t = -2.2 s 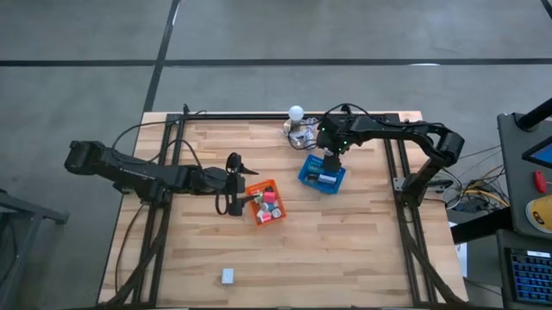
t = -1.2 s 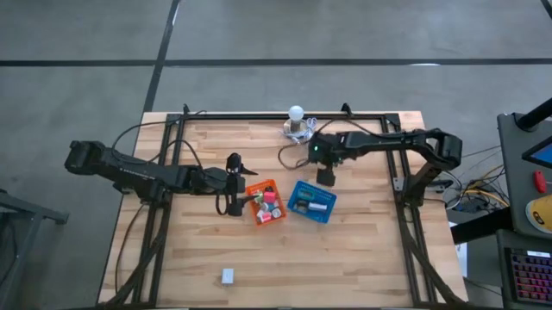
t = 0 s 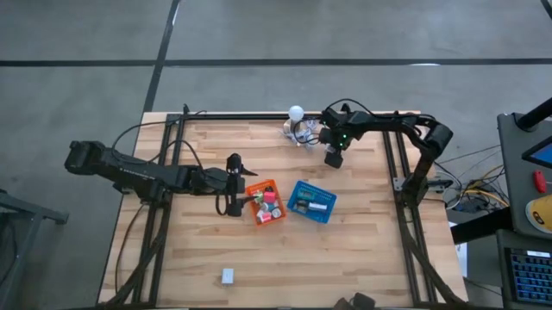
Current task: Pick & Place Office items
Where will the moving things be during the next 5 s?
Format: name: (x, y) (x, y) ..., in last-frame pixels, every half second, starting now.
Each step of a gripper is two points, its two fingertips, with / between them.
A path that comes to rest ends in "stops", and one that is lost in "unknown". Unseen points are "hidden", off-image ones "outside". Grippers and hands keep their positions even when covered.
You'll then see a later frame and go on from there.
small white box with barcode: hidden hidden hidden (310, 150) (292, 150) (303, 164) (307, 185) (303, 195) (299, 205) hidden hidden
robot's right gripper: (329, 160)/(334, 148) (329, 159)/(331, 153) (327, 160)/(329, 155) (310, 159)/(311, 153) (288, 154)/(289, 147) (302, 169)/(301, 161) (306, 192)/(306, 184) (304, 200)/(304, 193) (299, 210)/(299, 203) (305, 208)/(305, 201) (307, 206)/(307, 199)

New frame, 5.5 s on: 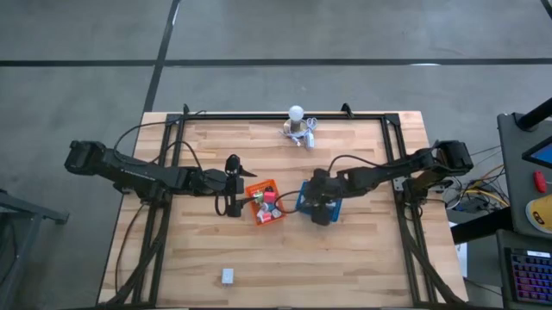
robot's left gripper: (257, 176)/(257, 197) (257, 176)/(257, 197) (245, 204)/(240, 223) (231, 236)/(218, 253) (229, 240)/(212, 251) (234, 266)/(215, 272) (235, 271)/(215, 274) (239, 276)/(220, 278) (237, 277)/(220, 279) (232, 280)/(222, 281) (232, 279)/(222, 281)
robot's right gripper: (306, 209)/(307, 195) (290, 209)/(289, 193) (304, 212)/(302, 195) (307, 210)/(306, 193) stops

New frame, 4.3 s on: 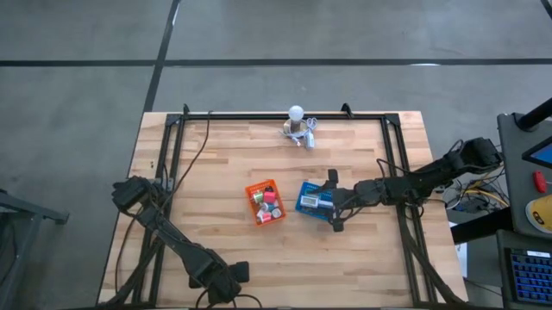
small plain white box: hidden hidden hidden hidden (255, 227) (262, 209) (267, 197) (267, 199) (268, 202) stops
robot's left gripper: (232, 279)/(221, 280) (232, 279)/(222, 281) (233, 279)/(223, 282) (243, 275)/(236, 282) (255, 242)/(251, 253) (266, 202)/(266, 213) (270, 192)/(270, 203) (269, 195)/(269, 205) (269, 198)/(269, 208) stops

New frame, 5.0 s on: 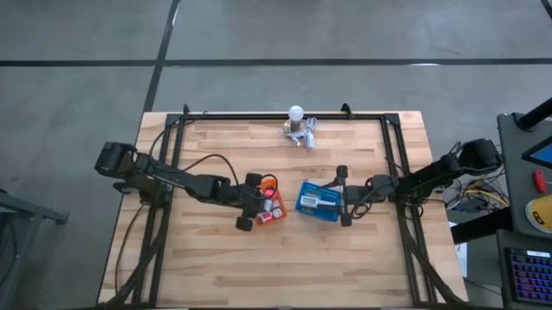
robot's left gripper: (268, 200)/(266, 209) (268, 200)/(266, 209) (267, 201)/(265, 211) (267, 203)/(265, 212) (267, 200)/(264, 217) (267, 197)/(264, 214) (256, 190)/(252, 209) (238, 202)/(230, 221) (223, 197)/(215, 216) (221, 196)/(213, 215) (218, 195)/(211, 213)
robot's right gripper: (316, 204)/(315, 189) (316, 204)/(315, 189) (316, 204)/(315, 189) (316, 204)/(315, 189) (316, 204)/(315, 189) (316, 204)/(315, 189) (316, 204)/(315, 189) (330, 204)/(327, 188) (351, 205)/(346, 190) (356, 213)/(349, 198) (361, 213)/(353, 198)

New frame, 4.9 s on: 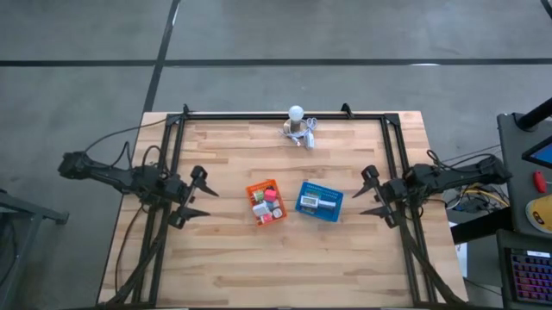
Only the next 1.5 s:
robot's left gripper: (219, 196)/(211, 215) (218, 192)/(212, 210) (219, 185)/(215, 202) (220, 182)/(218, 198)
robot's right gripper: (360, 213)/(353, 198) (358, 207)/(352, 192) (352, 198)/(349, 184) (347, 189)/(347, 175)

